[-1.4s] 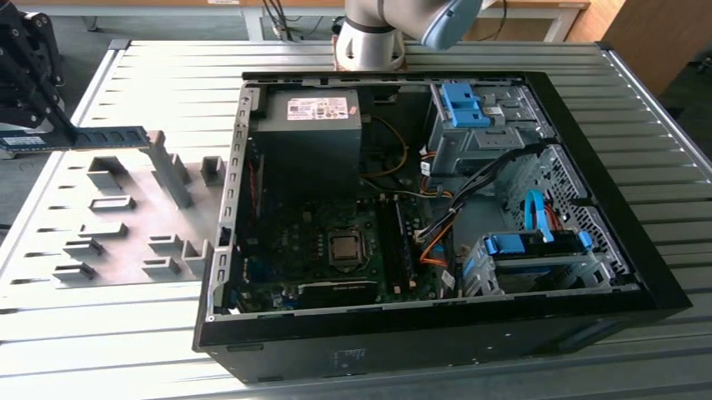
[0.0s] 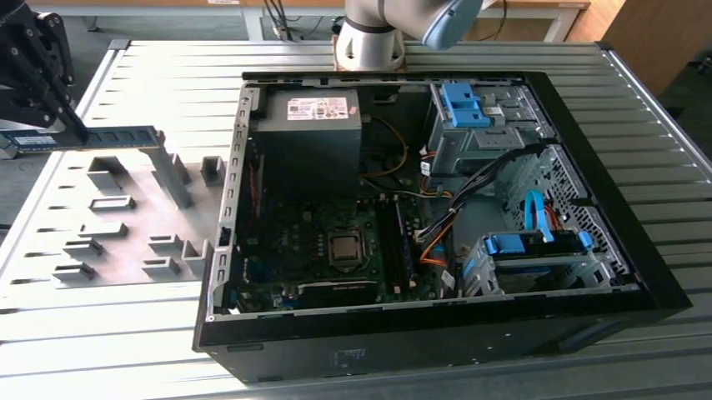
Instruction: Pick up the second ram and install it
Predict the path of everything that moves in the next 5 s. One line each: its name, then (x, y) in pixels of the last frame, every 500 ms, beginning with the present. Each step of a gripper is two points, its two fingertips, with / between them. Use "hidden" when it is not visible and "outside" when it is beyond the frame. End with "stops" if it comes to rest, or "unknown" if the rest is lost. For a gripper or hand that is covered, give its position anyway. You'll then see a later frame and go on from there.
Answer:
blue RAM stick: (80, 139) (85, 138) (90, 138) (95, 138) (103, 138) (110, 138) (118, 137) (126, 137) (134, 137) (142, 137) (150, 136)
gripper: (83, 144)/(82, 147) (88, 144)/(86, 147) (92, 144)/(91, 147) (97, 144)/(96, 147) (103, 144)/(102, 147) (110, 144)/(109, 146) (119, 143)/(118, 146) (126, 143)/(125, 146) (134, 143)/(133, 146) (142, 143)/(141, 146) (149, 142)/(148, 145)

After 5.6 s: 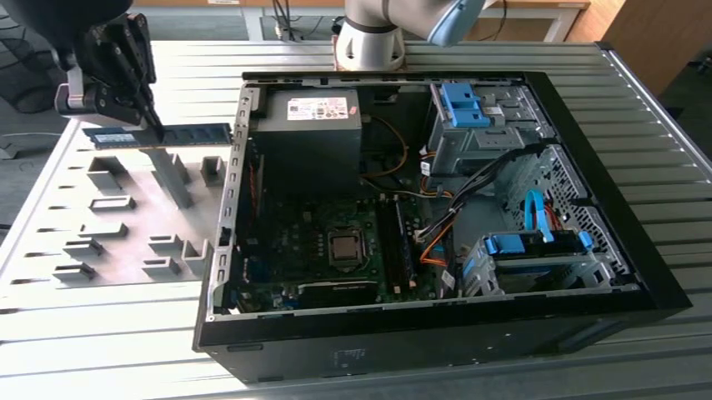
blue RAM stick: (158, 136) (166, 136) (174, 136) (182, 135) (190, 135) (199, 135) (207, 134) (216, 134) (225, 134) (234, 134) (243, 133)
gripper: (158, 142)/(157, 145) (165, 142)/(164, 145) (172, 142)/(172, 145) (180, 142)/(179, 144) (188, 141)/(187, 144) (196, 141)/(195, 144) (204, 141)/(204, 144) (213, 141)/(213, 144) (222, 141)/(222, 143) (231, 140)/(231, 143) (240, 140)/(239, 143)

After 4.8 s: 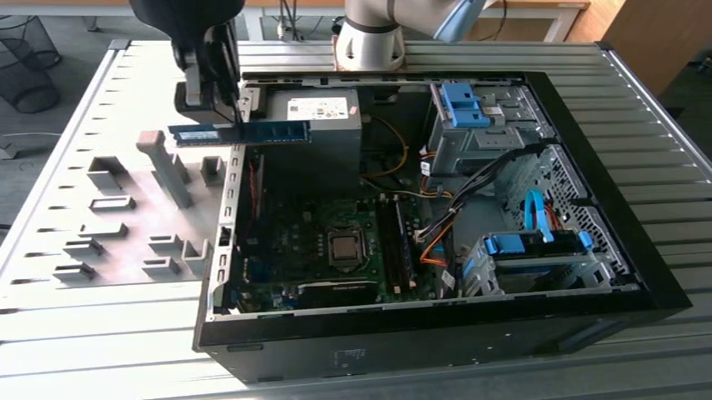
blue RAM stick: (239, 133) (250, 133) (260, 133) (271, 132) (281, 132) (292, 132) (302, 132) (312, 131) (321, 131) (329, 131) (337, 131)
gripper: (236, 140)/(236, 143) (245, 140)/(245, 143) (256, 140)/(256, 142) (266, 139)/(266, 142) (277, 139)/(277, 142) (287, 139)/(287, 141) (297, 138)/(297, 141) (307, 138)/(307, 141) (316, 138)/(316, 141) (324, 138)/(324, 140) (331, 137)/(331, 140)

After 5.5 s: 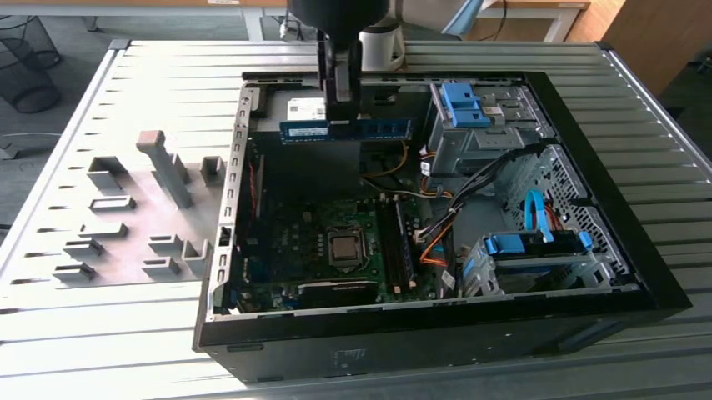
blue RAM stick: (345, 131) (353, 130) (360, 130) (367, 130) (375, 130) (384, 130) (398, 129) (413, 129) (424, 129) stops
gripper: (338, 137)/(338, 140) (345, 137)/(346, 140) (352, 137)/(352, 139) (359, 137)/(359, 139) (366, 136)/(366, 139) (375, 136)/(376, 139) (388, 136)/(388, 138) (405, 135)/(406, 138) (414, 135)/(415, 137) stops

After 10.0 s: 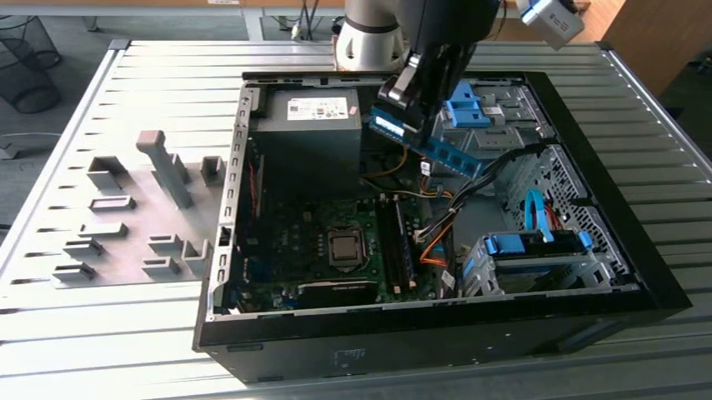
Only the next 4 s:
blue RAM stick: (425, 142) (424, 144) (423, 147) (422, 149) (420, 151) (419, 152) (418, 154) stops

